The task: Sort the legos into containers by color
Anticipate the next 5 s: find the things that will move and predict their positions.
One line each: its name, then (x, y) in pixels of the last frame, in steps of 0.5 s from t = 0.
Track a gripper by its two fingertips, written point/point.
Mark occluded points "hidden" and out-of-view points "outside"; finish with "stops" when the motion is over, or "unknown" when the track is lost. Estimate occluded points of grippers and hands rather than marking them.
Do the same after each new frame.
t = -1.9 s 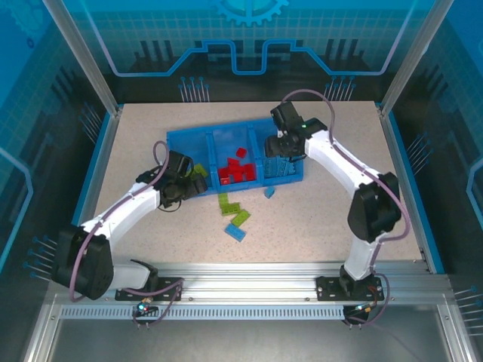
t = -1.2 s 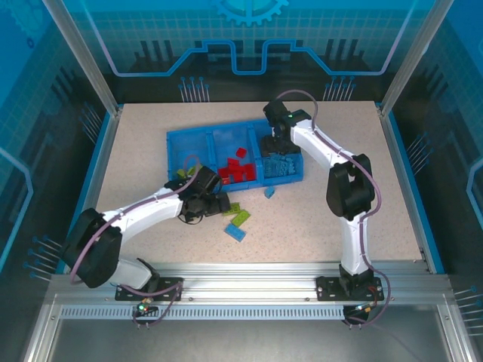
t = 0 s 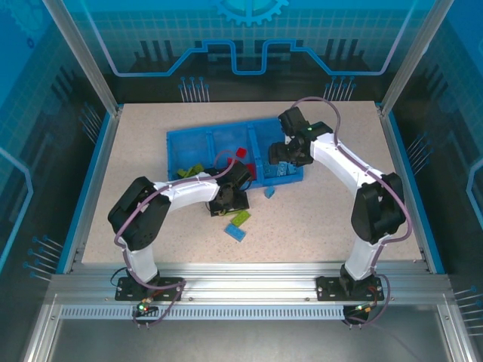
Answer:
green lego brick: (229, 210) hidden hidden (190, 175) (189, 175) (189, 175) hidden hidden (189, 175) stops
long blue lego brick: (235, 232) (235, 232) (235, 232) (235, 232) hidden hidden (244, 181) hidden hidden hidden hidden
robot's left gripper: (221, 211)/(241, 207) (222, 209)/(238, 206) (206, 184)/(222, 179) (178, 167)/(193, 159) (181, 171)/(200, 160) (176, 174)/(198, 160) (178, 188)/(201, 175) (189, 200)/(214, 191) (201, 214)/(227, 208) (219, 224)/(244, 215) (226, 225)/(248, 210)
robot's right gripper: (275, 159)/(297, 159) (275, 160)/(297, 160) (269, 177)/(290, 174) (236, 231)/(252, 217) (230, 243)/(243, 228) (233, 239)/(239, 232) (234, 205)/(240, 200) (267, 161)/(275, 160) (272, 167)/(283, 165) (272, 166)/(287, 165) (273, 171)/(288, 169)

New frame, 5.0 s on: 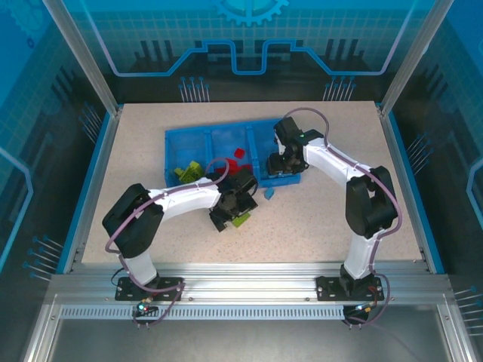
green lego brick: (241, 218) (241, 218) (238, 220) (230, 220) (214, 217) (198, 214) stops
robot's left gripper: (226, 225)/(248, 210) (228, 228)/(250, 213) (228, 229)/(245, 217) (225, 223)/(242, 213) (194, 186)/(213, 175) (177, 170)/(198, 160) (174, 204)/(199, 197) (188, 208)/(214, 210) stops
robot's right gripper: (273, 171)/(288, 169) (273, 170)/(288, 169) (273, 171)/(289, 170) (275, 172)/(291, 171) (275, 174)/(291, 173) (268, 194)/(285, 191) (261, 197)/(281, 195) (258, 194)/(278, 194) (259, 194)/(276, 195) (266, 196)/(275, 196) (269, 197)/(275, 197)

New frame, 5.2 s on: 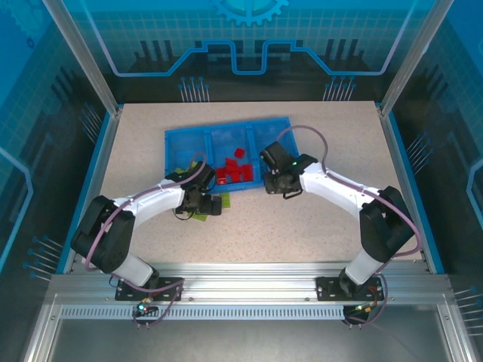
green lego brick: (198, 214) (198, 214) (198, 214) (200, 215) hidden hidden hidden hidden (186, 159) stops
robot's left gripper: (188, 209)/(214, 210) (189, 212)/(214, 213) (189, 214)/(212, 216) (194, 214)/(209, 215) (192, 209)/(207, 208) (182, 176)/(198, 174) (174, 166)/(193, 162) (172, 162)/(197, 153) (165, 182)/(190, 171) (157, 188)/(180, 175) (155, 193)/(179, 180)
robot's right gripper: (272, 186)/(278, 186) (269, 167)/(278, 167) (264, 169)/(287, 169) (264, 168)/(288, 168) (262, 165)/(287, 167) (261, 166)/(286, 167) (255, 172)/(279, 171) (227, 204)/(246, 200) (217, 205)/(236, 202) (224, 203)/(232, 202) (220, 211)/(227, 209)

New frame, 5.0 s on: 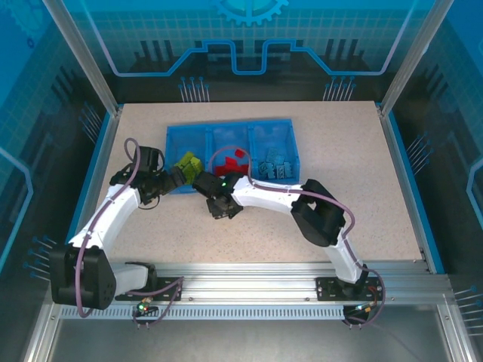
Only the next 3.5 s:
blue three-compartment bin: (232, 156) (233, 156) (238, 155) (241, 155) (241, 155) (243, 154) (245, 154) (247, 153)
green lego brick: (188, 171) (189, 172) (192, 174) (194, 175) (194, 174) (196, 173) (198, 173) (201, 173)
green lego brick: (186, 159) (186, 159) hidden hidden (194, 160) (196, 160) (198, 159) (200, 159)
green lego brick: hidden hidden (203, 173) (211, 178) (211, 178) (214, 178) (216, 178) (219, 177)
long blue lego brick: (275, 159) (277, 159) (283, 156) (287, 154) (287, 154) (288, 153) (290, 152) (292, 151)
small blue lego brick: (270, 170) (270, 170) hidden hidden (281, 168) (283, 167) (285, 166) (287, 165)
robot's left gripper: (155, 193)/(179, 180) (153, 196)/(177, 182) (151, 202)/(174, 187) (150, 204)/(173, 189) (144, 198)/(168, 184) (137, 189)/(163, 180) (142, 176)/(168, 171) (153, 170)/(178, 168)
robot's right gripper: (220, 211)/(227, 209) (185, 176)/(192, 174) (185, 170)/(199, 168) (178, 170)/(203, 164) (260, 160)/(287, 148) (326, 184)/(353, 184) (317, 169)/(343, 168) (311, 168)/(337, 165)

